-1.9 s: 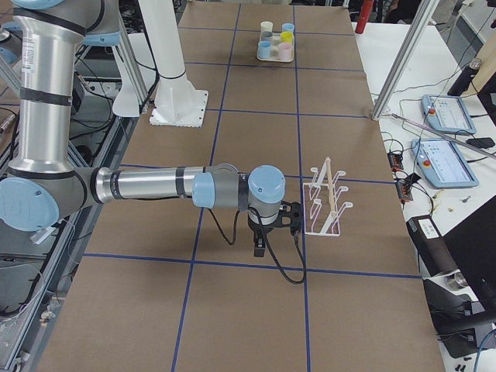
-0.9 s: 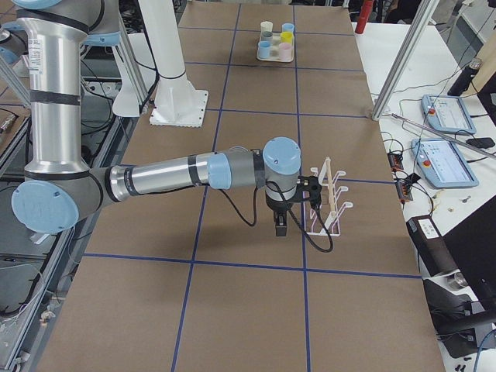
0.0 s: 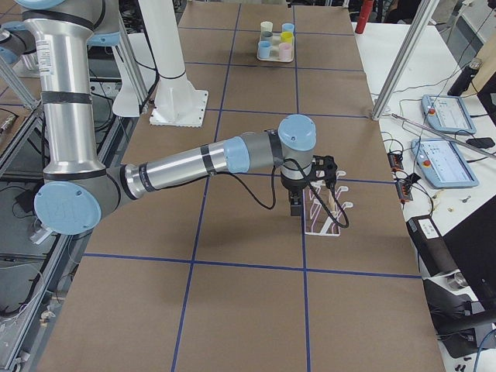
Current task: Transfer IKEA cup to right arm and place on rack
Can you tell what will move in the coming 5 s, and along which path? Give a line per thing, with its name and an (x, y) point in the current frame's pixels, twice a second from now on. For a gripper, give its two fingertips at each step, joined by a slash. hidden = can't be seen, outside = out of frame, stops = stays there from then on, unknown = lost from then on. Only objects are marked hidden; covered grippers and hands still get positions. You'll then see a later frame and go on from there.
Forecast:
light blue cup: (288, 31) (288, 31) (288, 31) (288, 31) (288, 31) (288, 29) (291, 22) (297, 7) hidden hidden hidden
robot's left gripper: (291, 1)/(289, 7) (288, 15)/(287, 21) (287, 21)/(285, 26) (287, 23)/(286, 26) (287, 25)/(286, 28) (285, 28)/(285, 28) (287, 24)/(287, 24) (297, 1)/(297, 2) outside outside (319, 3)/(319, 3)
robot's right gripper: (293, 187)/(295, 213) (297, 180)/(298, 205) (298, 177)/(298, 202) (298, 176)/(298, 202) (298, 175)/(298, 200) (297, 172)/(297, 197) (297, 167)/(298, 192) (300, 161)/(302, 186) (312, 146)/(316, 170) (335, 116)/(338, 137) (340, 84)/(338, 105)

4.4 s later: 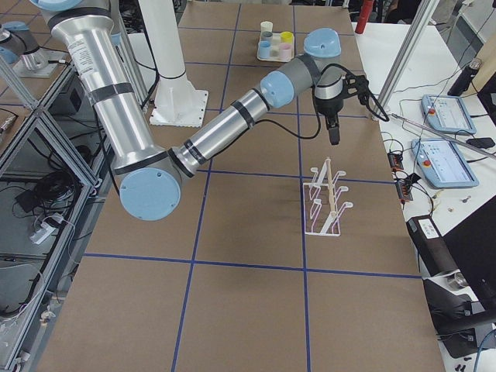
light blue cup: hidden hidden hidden (320, 20) (320, 20) (319, 19) (315, 21) (312, 24) (311, 29) (309, 31) (308, 32)
robot's left gripper: outside (319, 2)/(319, 2) (317, 17)/(317, 17) (314, 23)/(315, 23) (310, 25)/(310, 25) (312, 25)/(312, 24) (307, 26)/(308, 25) (304, 31)/(304, 30) (302, 34)/(302, 33) (299, 37)/(299, 36) (297, 37)/(298, 36)
robot's right gripper: (332, 120)/(336, 141) (341, 87)/(340, 107) (331, 60)/(326, 82) (319, 40)/(313, 63) (316, 26)/(310, 50) (313, 21)/(307, 45) stops

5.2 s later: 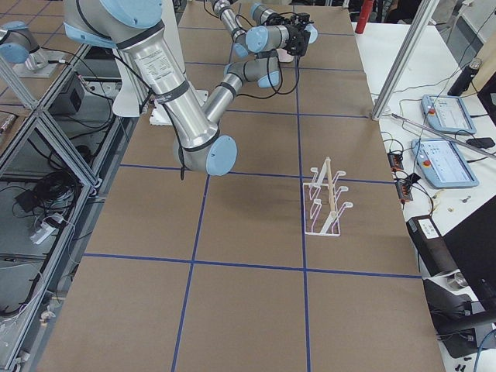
light blue cup: (308, 33) (308, 33) (308, 33) (317, 41) (326, 50) (335, 67) (340, 107) (343, 142) (346, 177) (332, 181) (318, 185)
robot's left gripper: (297, 37)/(298, 36) (297, 37)/(298, 36) (297, 37)/(298, 36) (291, 43)/(302, 29) (288, 43)/(301, 24) (289, 44)/(299, 23) (295, 50)/(302, 30) (304, 39)/(309, 24) (311, 20)/(314, 11) (314, 9)/(314, 5) (314, 9)/(315, 5)
robot's right gripper: (312, 23)/(306, 44) (312, 22)/(307, 43) (314, 23)/(309, 41) (315, 24)/(310, 40) (325, 28)/(321, 46) (344, 58)/(339, 76) (346, 100)/(342, 119) (346, 144)/(345, 162) (354, 169)/(353, 186) (340, 176)/(340, 191) (326, 177)/(326, 190)

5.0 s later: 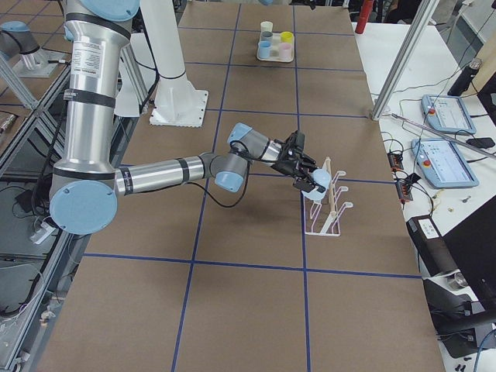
light blue cup: (317, 185) (315, 189) (313, 192) (316, 193) (318, 195) (317, 198) (317, 200) (315, 204) (313, 208) stops
robot's left gripper: (314, 9)/(315, 6) (314, 9)/(315, 6) (313, 10)/(314, 7) (313, 10)/(314, 7) (313, 10)/(313, 7) (313, 9)/(313, 6) (313, 9)/(313, 6) (313, 9)/(313, 6) (313, 9)/(313, 7) (308, 10)/(306, 12) (297, 13)/(292, 20)
robot's right gripper: (326, 177)/(325, 190) (322, 181)/(321, 194) (322, 185)/(322, 198) (325, 186)/(324, 199) (326, 188)/(326, 200) (326, 192)/(326, 204) (327, 194)/(326, 206) (326, 189)/(325, 206) (326, 178)/(326, 195) (320, 152)/(321, 171) (313, 126)/(313, 148)

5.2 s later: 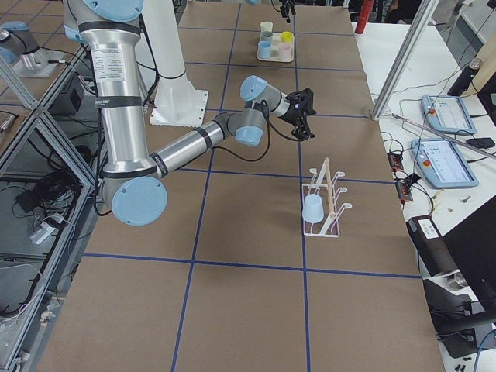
yellow cup: (287, 39) (287, 39) (287, 39) (287, 39) (287, 39) (286, 39) (289, 36) (298, 27) (307, 17) (312, 14) (315, 12)
robot's left gripper: (294, 15)/(289, 23) (290, 20)/(284, 28) (291, 26)/(286, 34) (289, 30)/(285, 37) (288, 34)/(284, 39) (287, 36)/(286, 39) (289, 33)/(289, 34) (295, 21)/(295, 21) (307, 11)/(307, 11) (315, 10)/(316, 10) (315, 16)/(315, 16)
robot's right gripper: (315, 115)/(314, 136) (317, 99)/(315, 121) (318, 96)/(316, 118) (318, 96)/(316, 118) (318, 96)/(316, 118) (318, 95)/(315, 117) (318, 94)/(315, 116) (318, 94)/(315, 116) (317, 86)/(315, 108) (319, 70)/(316, 93) (315, 58)/(311, 82)

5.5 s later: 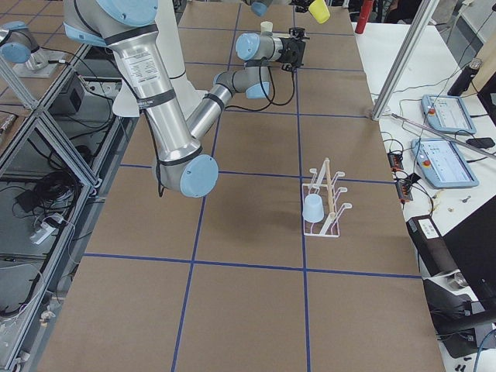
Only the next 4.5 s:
yellow cup: (319, 10) (313, 15) (308, 21) (307, 28) (306, 35) (304, 40) (301, 43) (299, 45) stops
robot's left gripper: (315, 14)/(315, 14) (310, 22)/(310, 22) (304, 29)/(304, 28) (303, 40)/(304, 39) (301, 43)/(301, 43) (297, 47)/(297, 46) (294, 49)/(294, 48) (291, 50)/(291, 50) stops
robot's right gripper: (308, 40)/(303, 63) (301, 30)/(295, 53) (299, 26)/(293, 49) (301, 28)/(295, 51) (303, 32)/(297, 54) stops

